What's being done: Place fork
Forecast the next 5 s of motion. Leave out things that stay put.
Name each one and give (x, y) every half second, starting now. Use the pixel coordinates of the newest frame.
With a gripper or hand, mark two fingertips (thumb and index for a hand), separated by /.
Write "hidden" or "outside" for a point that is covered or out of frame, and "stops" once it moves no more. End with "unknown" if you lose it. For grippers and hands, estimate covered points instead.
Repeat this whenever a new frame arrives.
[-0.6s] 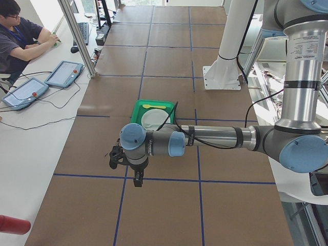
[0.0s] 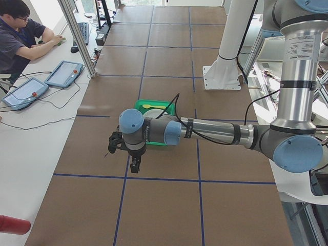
pale plastic fork: hidden hidden (156, 125) (156, 125) (156, 125) (156, 125) (156, 125) (156, 123) (157, 122) (156, 126) (153, 131)
black robot gripper: (134, 173)/(135, 170) (139, 142)/(140, 139) (144, 113)/(145, 111) (147, 119)/(147, 116) (150, 124)/(150, 122) (153, 129)/(153, 127) (153, 128)/(153, 127) (153, 126)/(154, 125) (154, 124)/(154, 123) (152, 128)/(152, 126) (150, 132)/(150, 131)
human hand on the left: (58, 36)/(63, 38) (51, 37)/(55, 41) (45, 39)/(49, 43) stops
human hand on the right: (54, 37)/(57, 40) (52, 41)/(52, 44) (50, 45)/(48, 48) stops

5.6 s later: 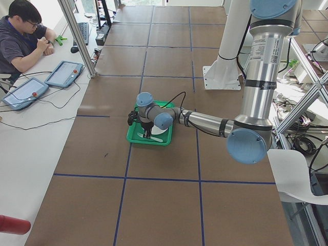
black robot gripper: (147, 138)/(147, 137) (143, 139)/(143, 137) (128, 140)/(129, 138) (126, 153)/(127, 150) (136, 175)/(137, 173) (140, 182)/(140, 179) (142, 187)/(143, 184) (144, 190)/(145, 187) stops

